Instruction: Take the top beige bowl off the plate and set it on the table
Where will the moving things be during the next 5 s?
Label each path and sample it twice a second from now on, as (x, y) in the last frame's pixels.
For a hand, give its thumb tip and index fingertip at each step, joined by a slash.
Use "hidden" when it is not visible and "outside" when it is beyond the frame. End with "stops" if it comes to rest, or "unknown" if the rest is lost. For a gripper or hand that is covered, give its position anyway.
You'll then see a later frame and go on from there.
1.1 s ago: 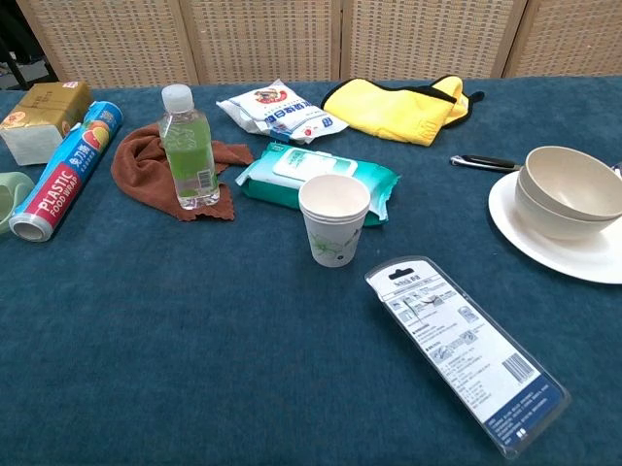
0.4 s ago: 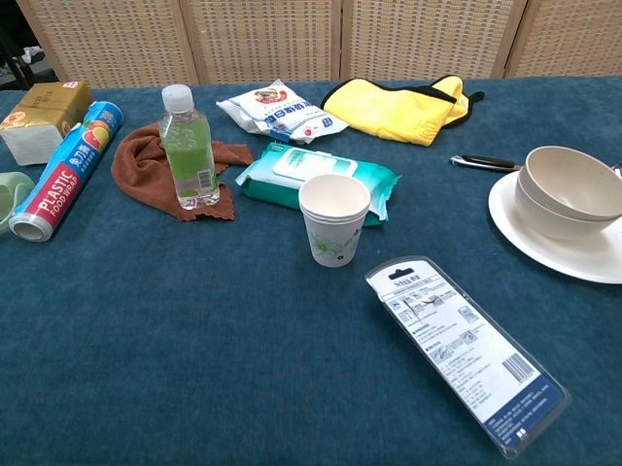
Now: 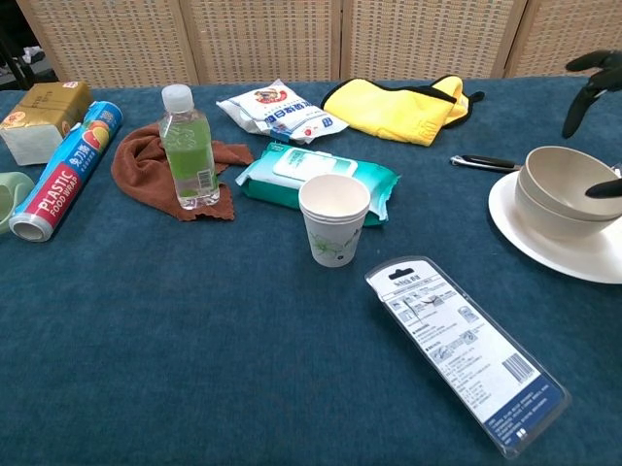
beige bowl: (573, 187) (573, 187) (573, 187) (573, 187) (573, 187) (573, 186) (555, 175) (555, 139) (582, 164) (615, 238) (620, 271)
beige bowl: (567, 198) (567, 198) (567, 198) (567, 198) (567, 198) (566, 196) (554, 191) (558, 192) (567, 193) stops
black-fingered robot hand: (587, 193)/(566, 135) (535, 214)/(525, 171) (541, 210)/(538, 180) (554, 209)/(550, 187) (559, 213)/(557, 191) (564, 212)/(562, 195) (563, 184)/(561, 178) (585, 144)/(584, 141) outside outside outside

